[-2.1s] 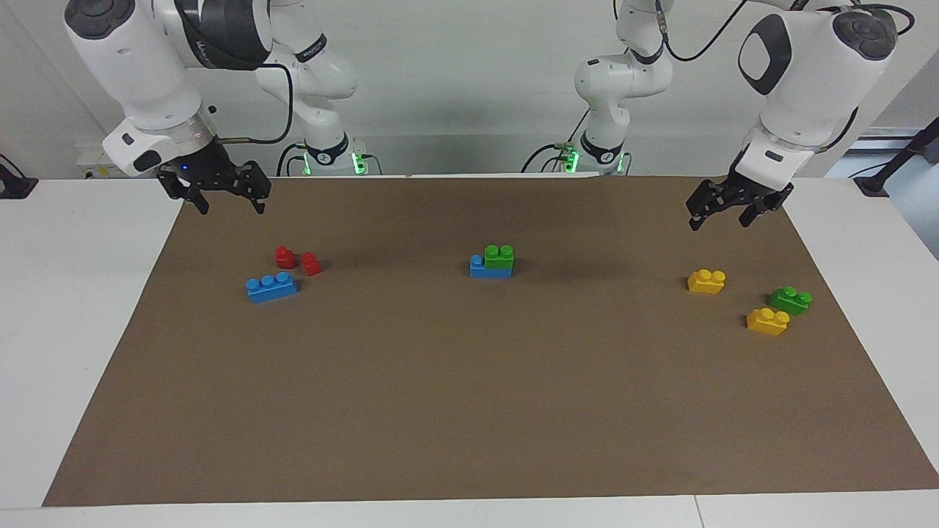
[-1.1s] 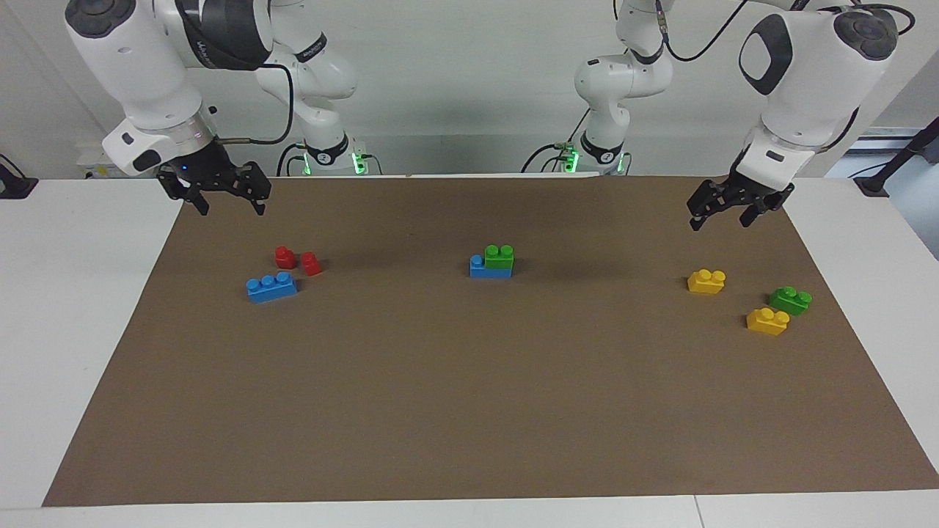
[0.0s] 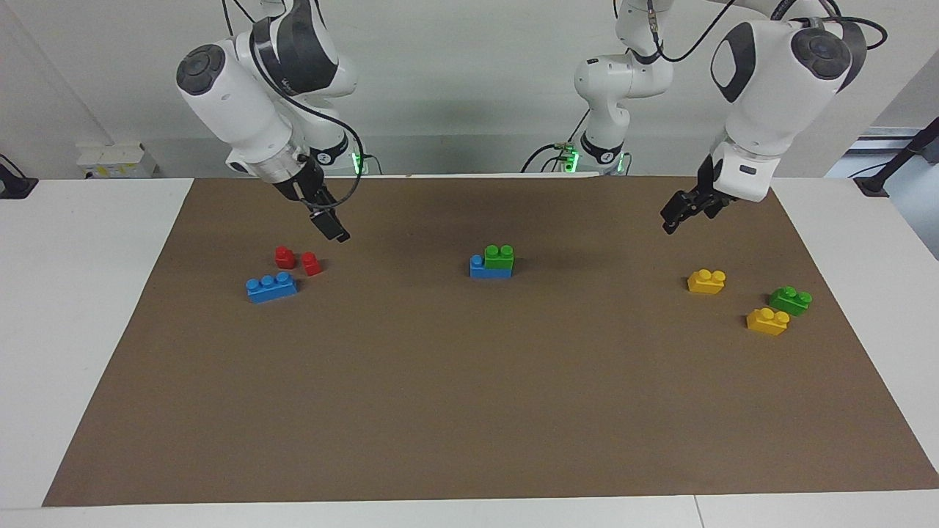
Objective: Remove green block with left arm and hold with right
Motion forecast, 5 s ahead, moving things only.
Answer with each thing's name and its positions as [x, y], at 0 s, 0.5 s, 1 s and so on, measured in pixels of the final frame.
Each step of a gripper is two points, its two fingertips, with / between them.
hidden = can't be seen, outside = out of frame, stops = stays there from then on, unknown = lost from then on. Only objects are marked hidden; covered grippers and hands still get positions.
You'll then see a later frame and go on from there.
robot's left gripper: [673, 230]/[711, 216] [621, 229]/[647, 202] [595, 229]/[602, 195] [576, 234]/[570, 201] [544, 239]/[536, 208] [516, 247]/[509, 216] [505, 255]/[498, 225] [505, 260]/[497, 230] [505, 267]/[497, 238] stops
robot's right gripper: [332, 206]/[344, 238] [371, 223]/[375, 257] [417, 232]/[417, 266] [435, 234]/[436, 267] [458, 236]/[459, 266] [469, 239]/[471, 268] [469, 247]/[471, 276] [473, 251]/[475, 280] [474, 258]/[475, 280] [480, 261]/[481, 271] [480, 261]/[481, 272]

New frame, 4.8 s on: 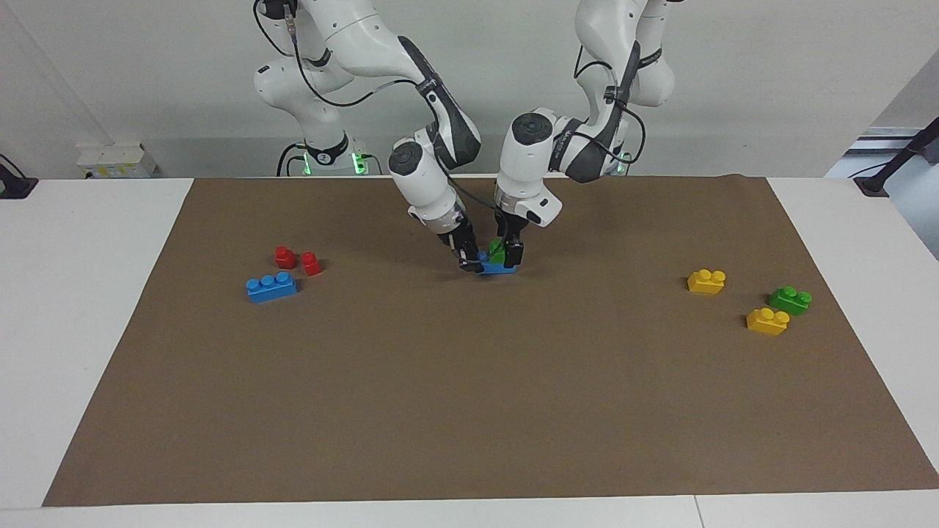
green block: [500, 254] [502, 252] [502, 251] [513, 251] [553, 255] [646, 269] [689, 274] [694, 298] [697, 319] [697, 324] [697, 327]
long blue block: [496, 264] [496, 264] [494, 265] [483, 271] [445, 275] [348, 295] [328, 309] [319, 312] [313, 314] stops
robot's left gripper: [508, 268]/[501, 239] [508, 264]/[505, 247] [508, 262]/[505, 252] [529, 261]/[525, 250] [591, 273]/[588, 261] [660, 282]/[658, 270] [703, 286]/[702, 274] [705, 310]/[706, 300] [708, 334]/[709, 323] [707, 340]/[709, 330] [704, 345]/[709, 326]
robot's right gripper: [480, 261]/[481, 272] [480, 261]/[481, 272] [478, 263]/[479, 273] [459, 271]/[460, 282] [398, 279]/[400, 291] [327, 296]/[329, 308] [314, 309]/[315, 321] [305, 314]/[305, 326] [298, 314]/[298, 327] [298, 317]/[298, 329] [296, 310]/[297, 334]

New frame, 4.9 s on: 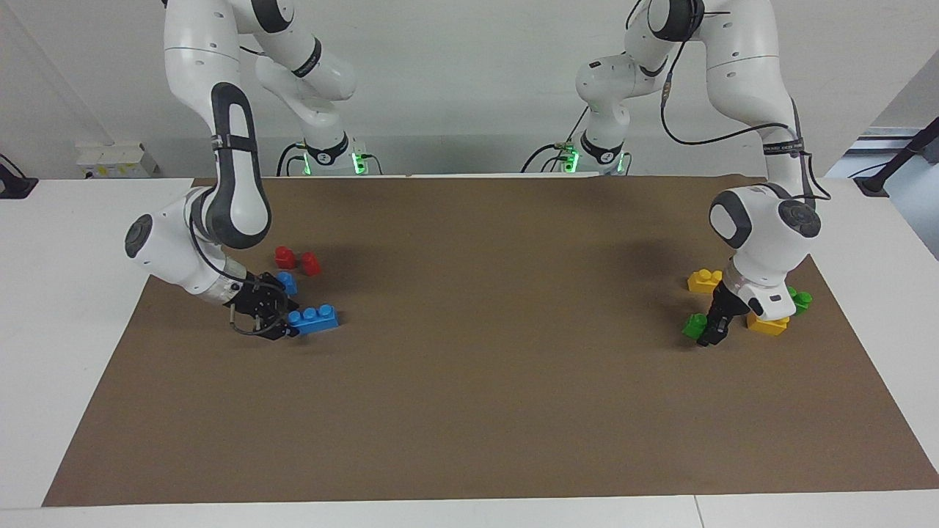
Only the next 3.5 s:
robot's left gripper: [705, 343]/[709, 327] [708, 346]/[716, 317] [725, 334]/[733, 304] [719, 314]/[735, 285] [707, 293]/[734, 269] [704, 250]/[746, 238] [700, 218]/[743, 208] [700, 210]/[745, 202]
robot's right gripper: [297, 311]/[297, 334] [286, 303]/[289, 330] [259, 282]/[267, 309] [235, 248]/[257, 275] [225, 214]/[267, 225] [228, 197]/[278, 201] [221, 200]/[272, 204] [217, 199]/[267, 206]

